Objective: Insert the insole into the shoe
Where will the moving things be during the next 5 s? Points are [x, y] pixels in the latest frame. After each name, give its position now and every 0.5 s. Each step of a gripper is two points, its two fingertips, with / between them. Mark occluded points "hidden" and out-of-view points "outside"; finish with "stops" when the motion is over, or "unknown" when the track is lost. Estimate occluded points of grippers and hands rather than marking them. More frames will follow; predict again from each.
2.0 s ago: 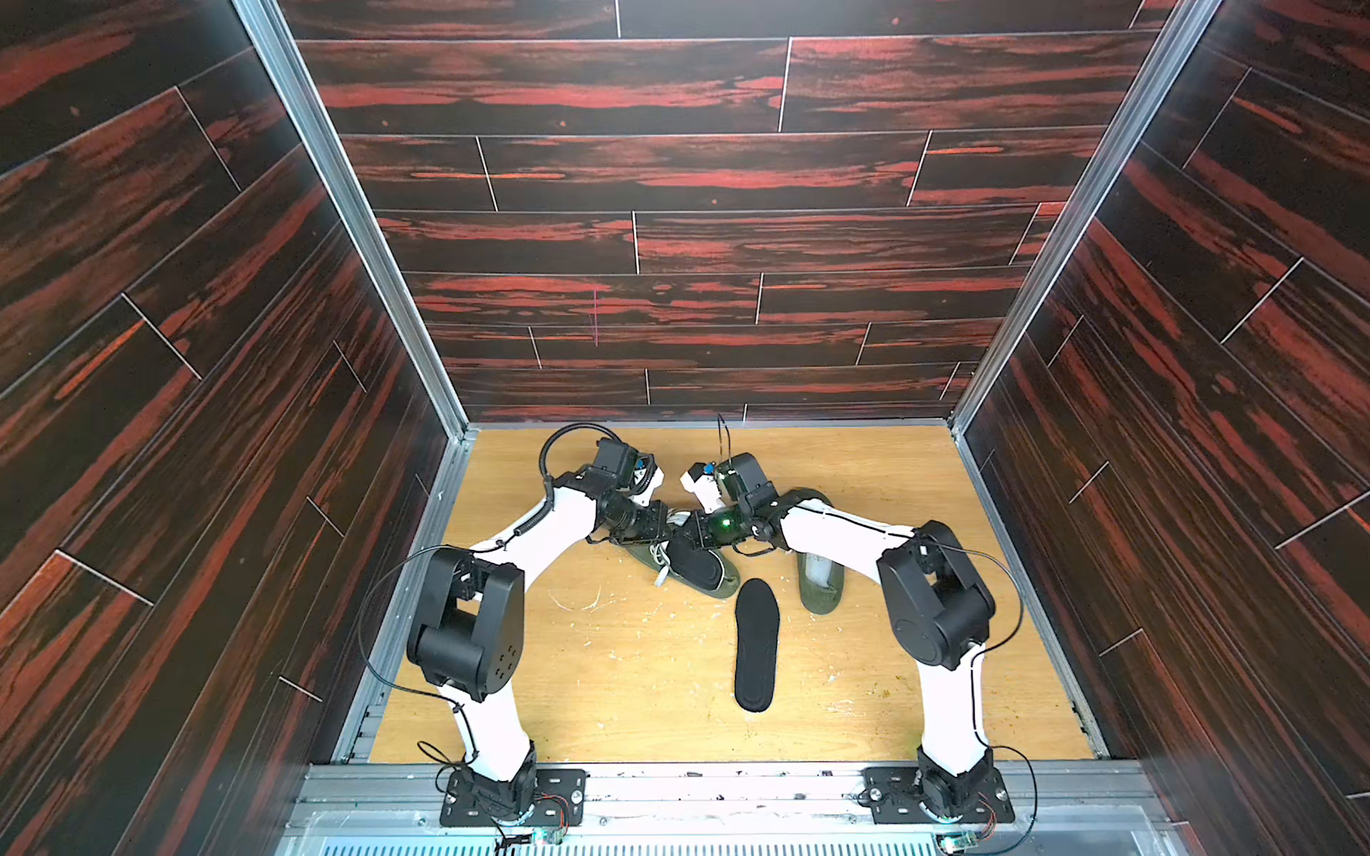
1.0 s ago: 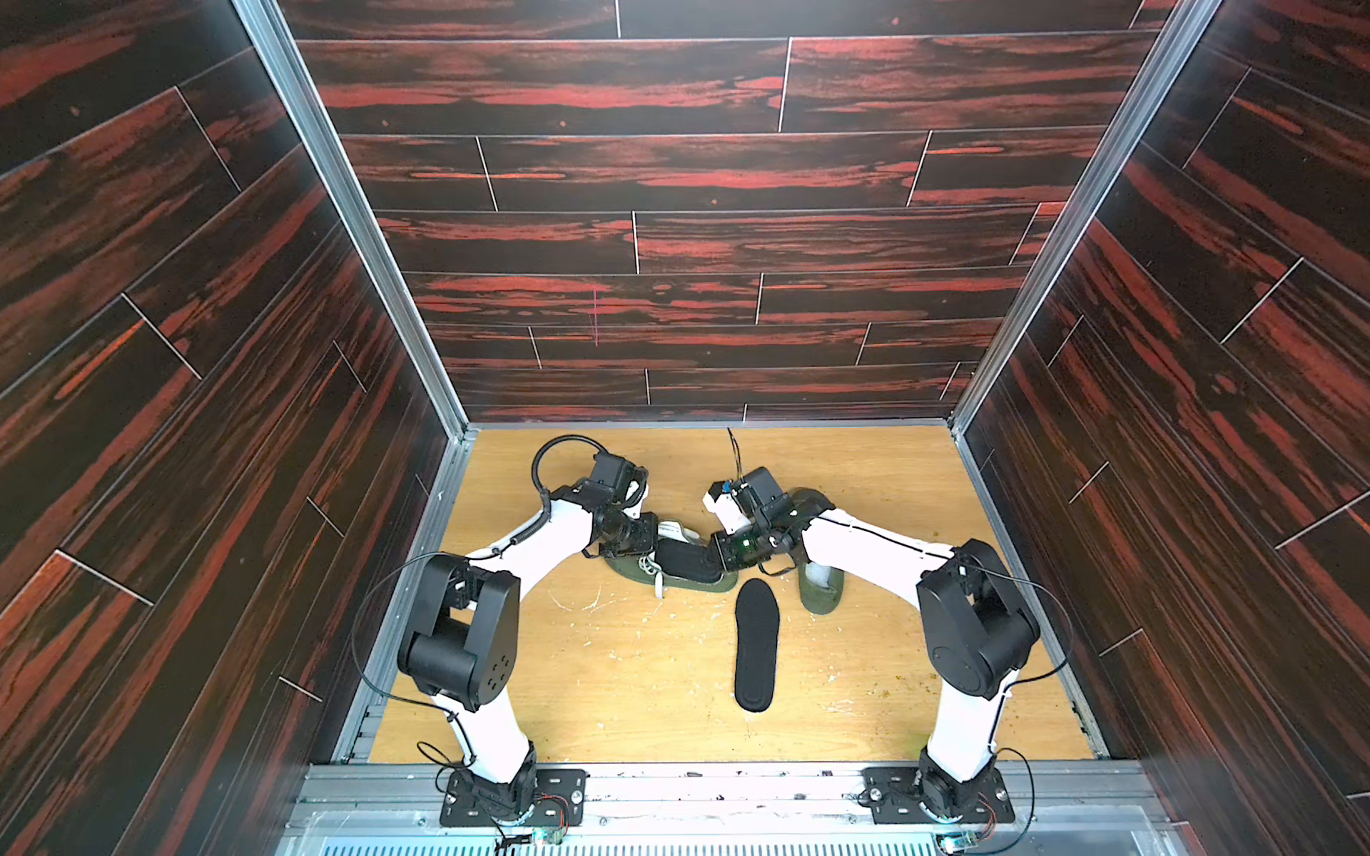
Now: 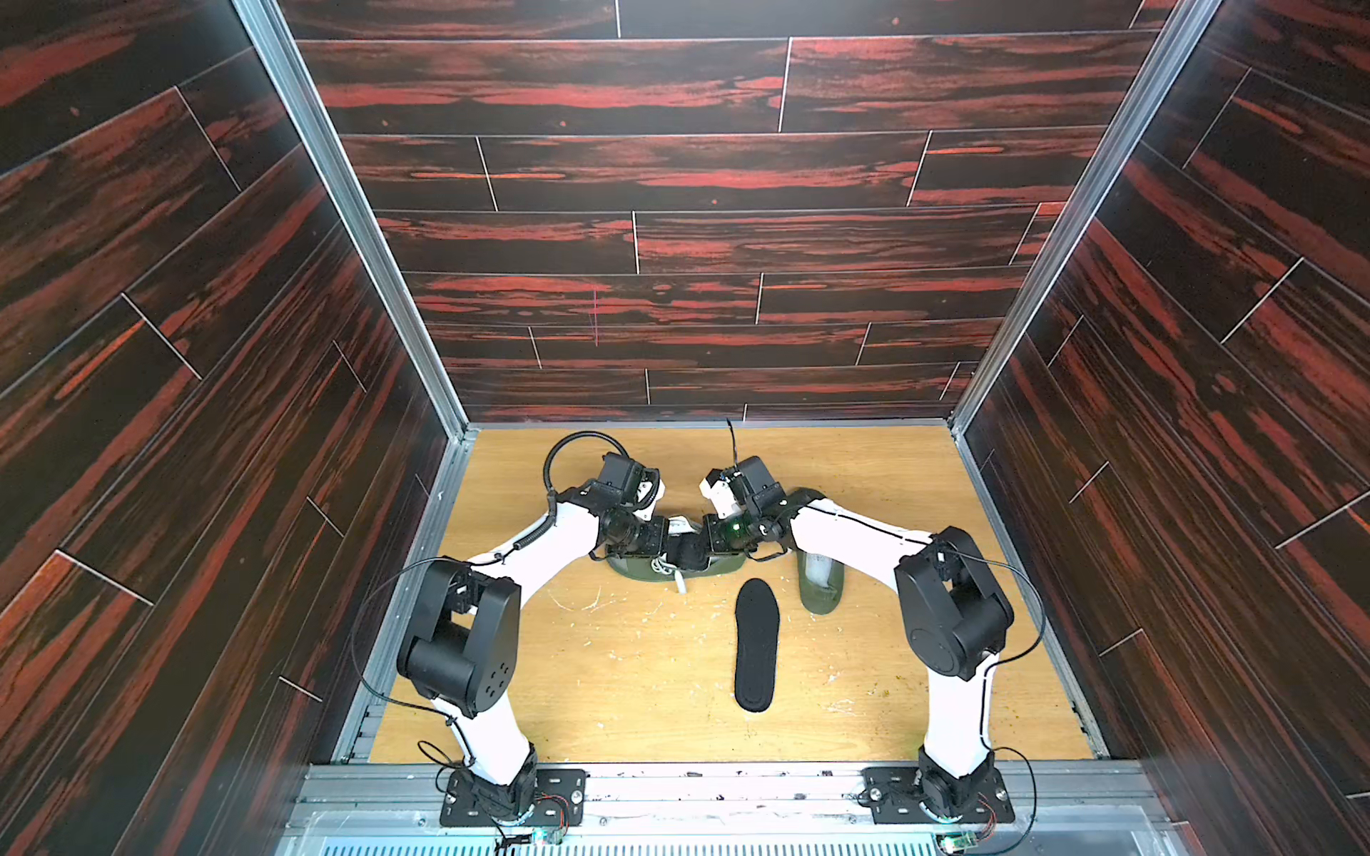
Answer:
olive green shoe with white laces: [674, 559] [669, 557] [666, 559] [663, 560] [661, 561] [656, 559] [650, 557] [634, 558] stops
black insole: [677, 550] [677, 548] [673, 554] [671, 557] [669, 559] [664, 557] [658, 555] [638, 559] stops
left gripper: [659, 548]/[666, 541] [665, 550]/[671, 543] [651, 550]/[657, 544] [646, 550]/[653, 544] [644, 550]/[651, 544] [640, 549]/[647, 542] [636, 543]/[643, 537] [627, 529]/[637, 525] [620, 516]/[636, 514] [644, 510]/[665, 509] [689, 523]/[710, 525]
right gripper: [702, 537]/[704, 548] [702, 539]/[706, 548] [707, 550]/[711, 559] [713, 550]/[719, 559] [713, 556]/[720, 564] [709, 551]/[715, 559] [692, 529]/[698, 540] [671, 555]/[677, 566] [691, 541]/[699, 552] [764, 541]/[773, 553] [818, 555]/[825, 568]

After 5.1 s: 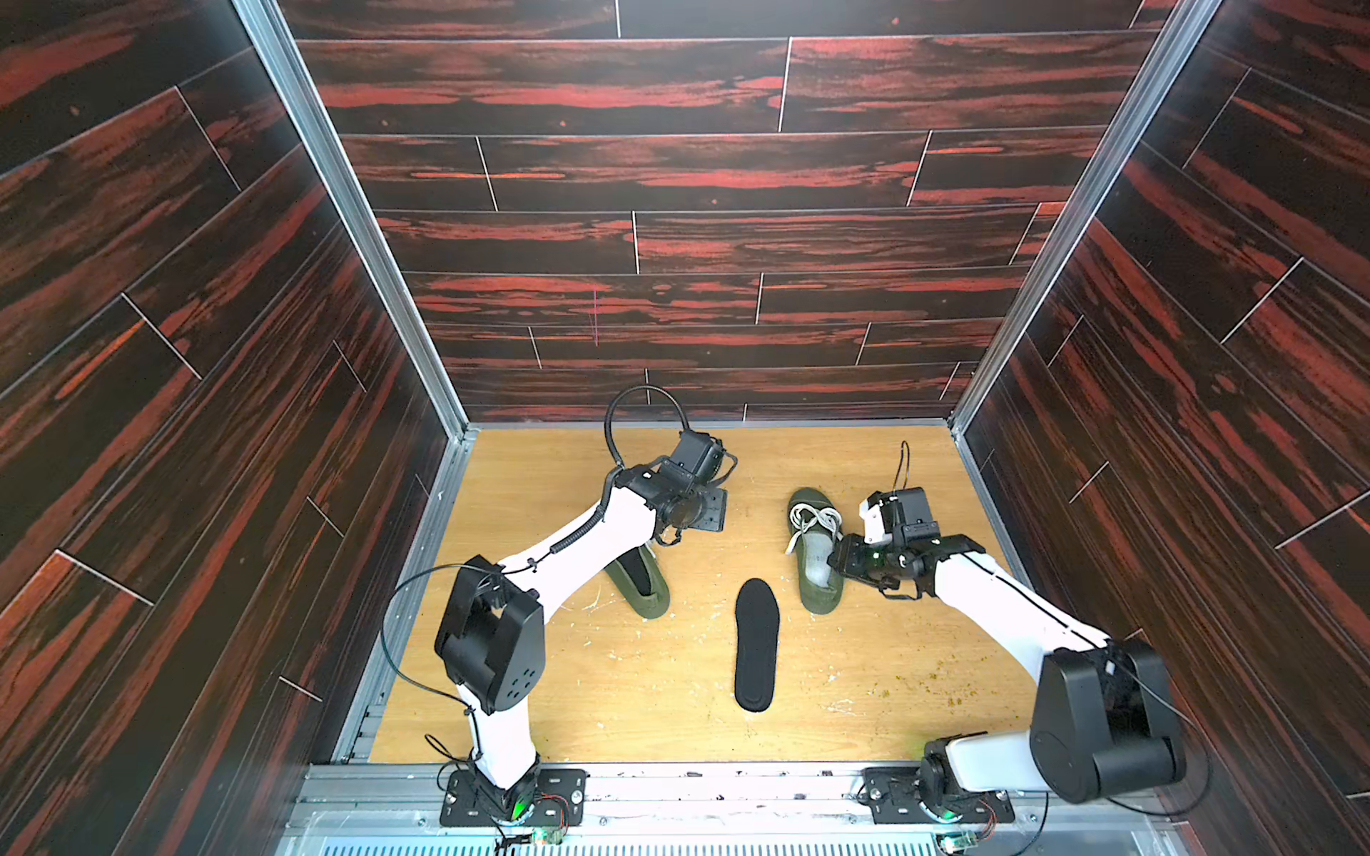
olive green shoe with white laces: [816, 550] [816, 550] [816, 544] [795, 544] [764, 544] stops
black insole: [756, 644] [756, 644] [756, 644] [753, 645] [745, 646] [745, 646] [745, 646] [740, 644] [734, 606] [729, 597] [731, 593]
left gripper: [700, 529]/[721, 531] [698, 529]/[719, 531] [696, 529]/[717, 529] [692, 538]/[714, 541] [689, 550]/[711, 554] [668, 531]/[690, 534] [659, 529]/[680, 531] [652, 530]/[673, 531] [674, 551]/[692, 534] stops
right gripper: [828, 556]/[835, 569] [822, 559]/[828, 569] [831, 547]/[834, 560] [812, 547]/[815, 560] [781, 544]/[786, 559] [766, 613]/[770, 630] [759, 623]/[766, 640] [751, 619]/[756, 633] [749, 592]/[756, 605] stops

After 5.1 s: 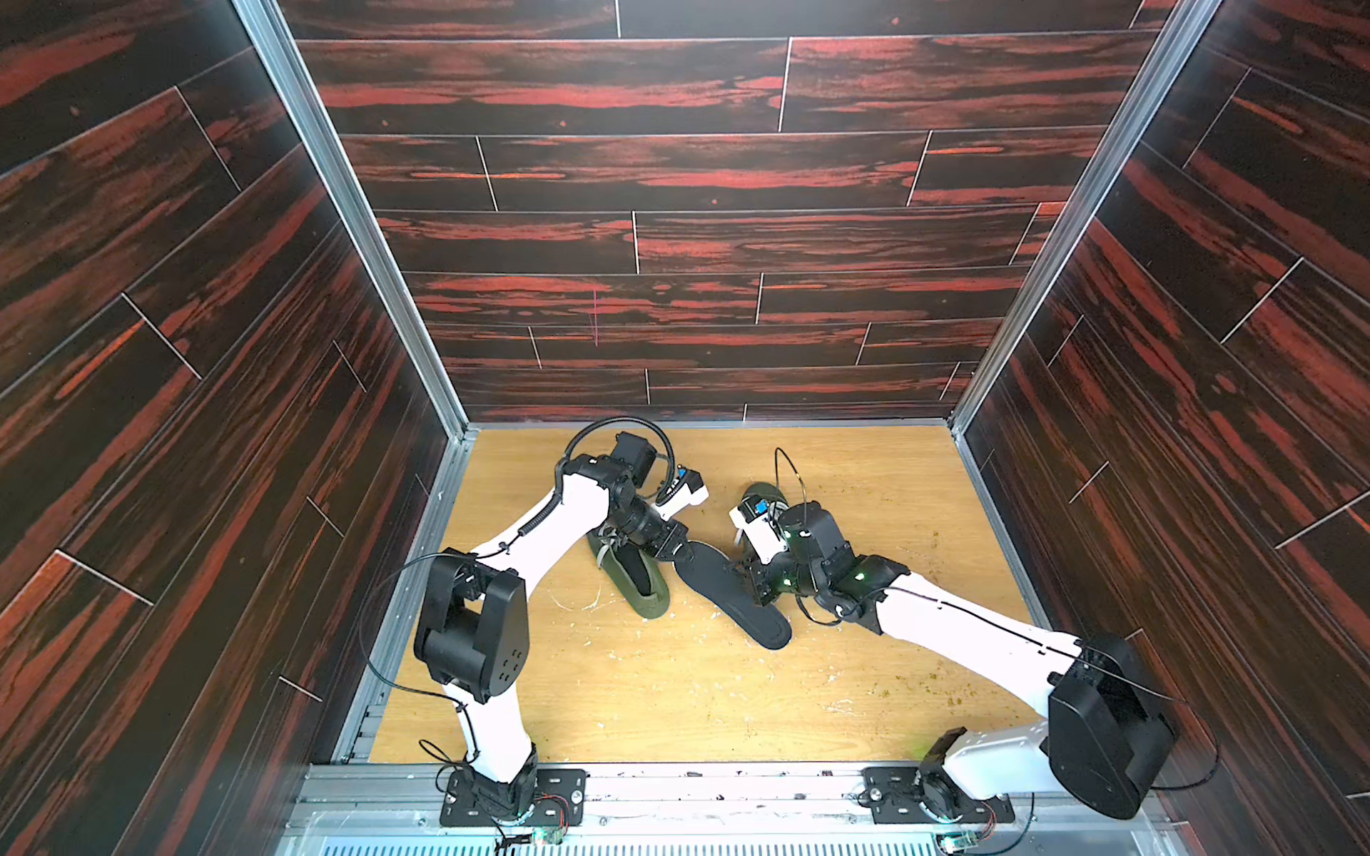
black insole: [732, 593] [740, 575] [736, 571] [730, 568] [729, 568] [727, 565] [727, 559] [732, 560] [768, 553] [834, 546] [839, 548]
left gripper: [668, 559]/[685, 541] [682, 542]/[691, 533] [684, 539]/[693, 531] [683, 538]/[691, 530] [683, 540]/[691, 531] [678, 536]/[687, 527] [672, 528]/[680, 519] [672, 524]/[682, 514] [684, 521]/[698, 507] [705, 521]/[720, 504] [743, 539]/[756, 522]
right gripper: [749, 584]/[756, 597] [729, 596]/[756, 623] [725, 589]/[751, 620] [721, 583]/[745, 613] [721, 585]/[744, 613] [723, 584]/[745, 610] [726, 578]/[748, 602] [729, 567]/[753, 591] [759, 552]/[774, 570] [821, 537]/[825, 548] [826, 539]/[828, 550]

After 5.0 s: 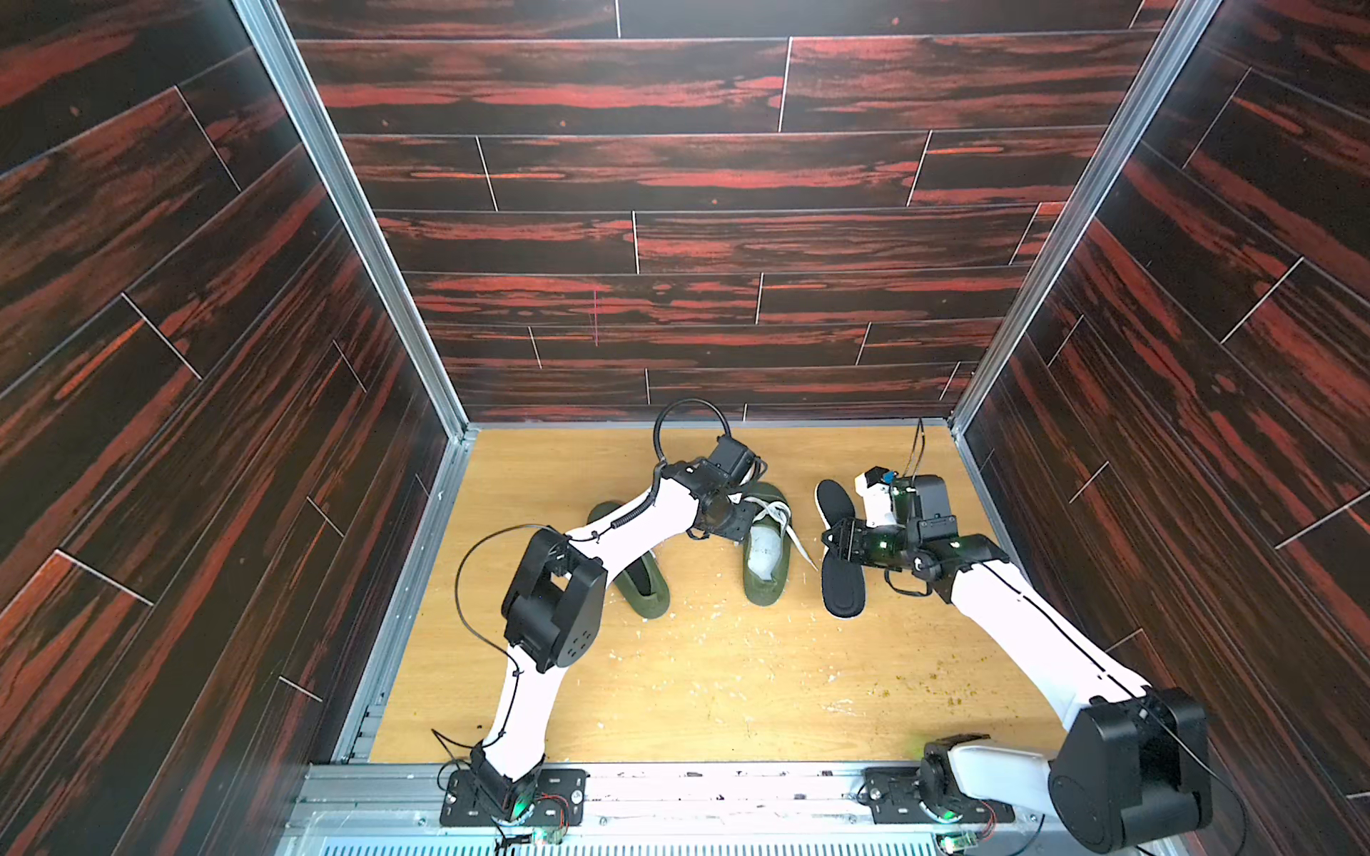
olive green shoe with white laces: [764, 544] [764, 544] [756, 548] [743, 554] stops
black insole: [839, 548] [834, 552] [822, 560] [809, 570] [820, 567] [824, 563] [824, 563] [817, 575] [801, 601] stops
left gripper: [743, 539]/[756, 522] [748, 541]/[761, 527] [740, 551]/[754, 537] [722, 561]/[738, 544] [717, 556]/[734, 542] [734, 558]/[753, 547] [734, 560]/[751, 550] [736, 557]/[750, 548] [736, 551]/[746, 543] stops
right gripper: [826, 539]/[828, 550] [820, 542]/[823, 553] [807, 550]/[811, 560] [794, 559]/[799, 568] [805, 556]/[810, 564] [809, 552]/[814, 561] [809, 552]/[814, 561] [802, 563]/[807, 571] [786, 586]/[790, 595] stops

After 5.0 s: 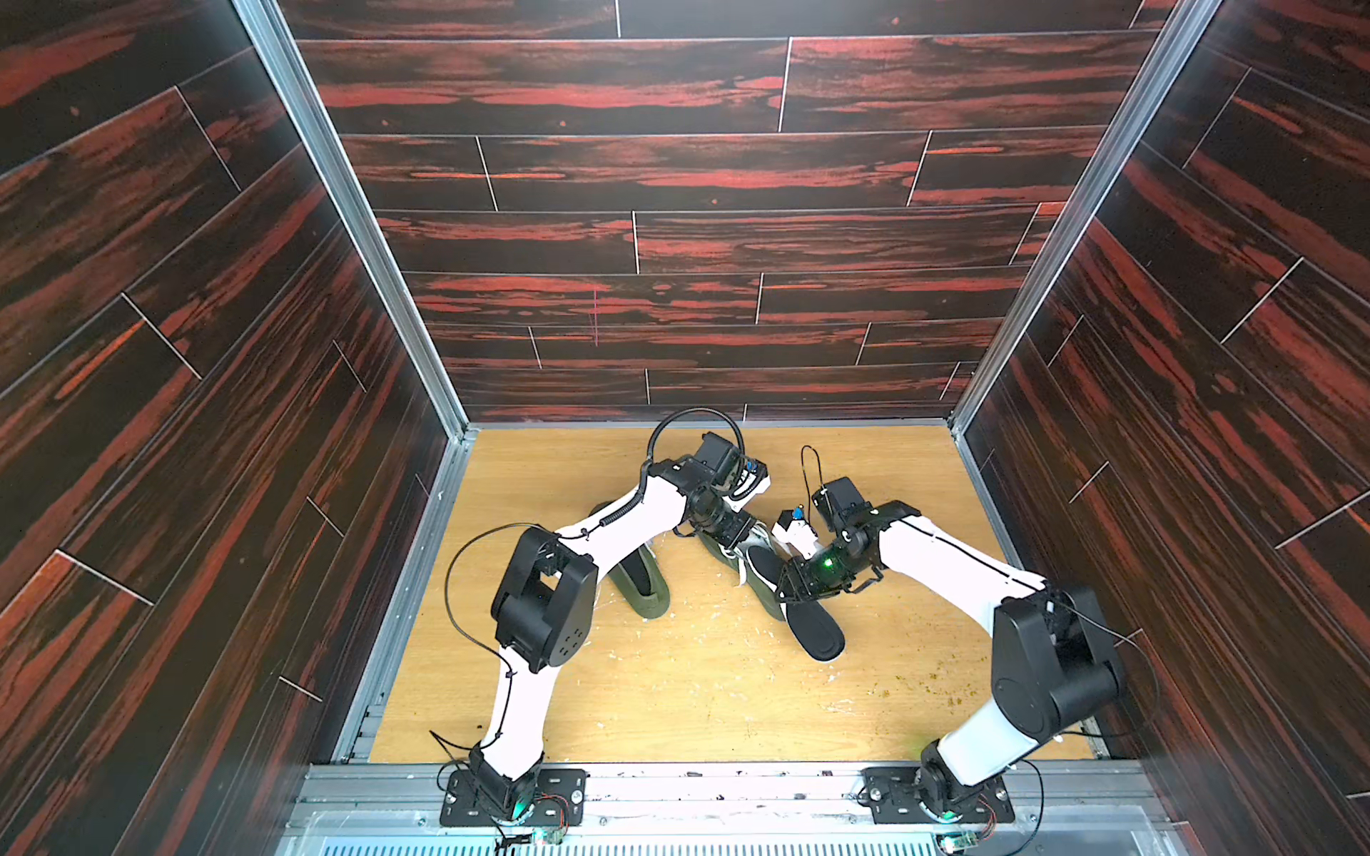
black insole: [794, 601] [796, 589] [782, 578] [769, 571] [762, 571] [769, 574] [780, 566] [774, 577] [763, 584] [751, 588] [747, 586]
right gripper: [779, 588]/[784, 597] [781, 578]/[785, 587] [767, 570]/[772, 578] [751, 561]/[756, 570] [742, 559]/[746, 567] [753, 557]/[757, 566] [769, 547]/[775, 558] [772, 551]/[780, 562] [775, 567]/[784, 580] [774, 588]/[785, 603] [762, 594]/[770, 609]

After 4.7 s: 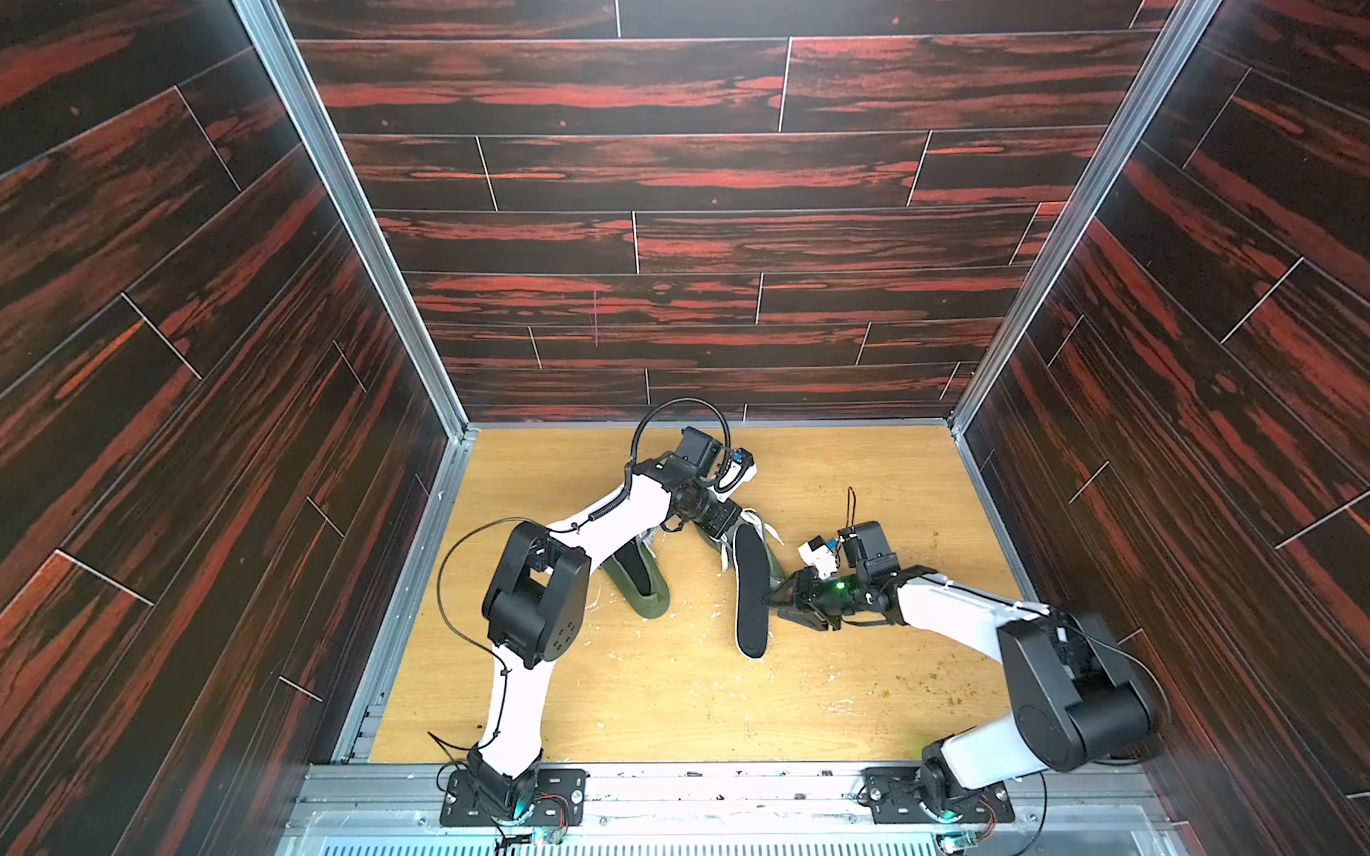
black insole: [751, 588] [743, 584] [740, 579] [750, 583] [767, 578] stops
right gripper: [768, 597]/[777, 612] [756, 591]/[764, 606] [757, 587]/[766, 600] [773, 580]/[784, 595] [787, 569]/[798, 582] [786, 562]/[796, 577] [777, 556]/[784, 576] [796, 522]/[801, 554] [777, 569]/[786, 593] [767, 568]/[778, 591] [763, 569]/[773, 592]

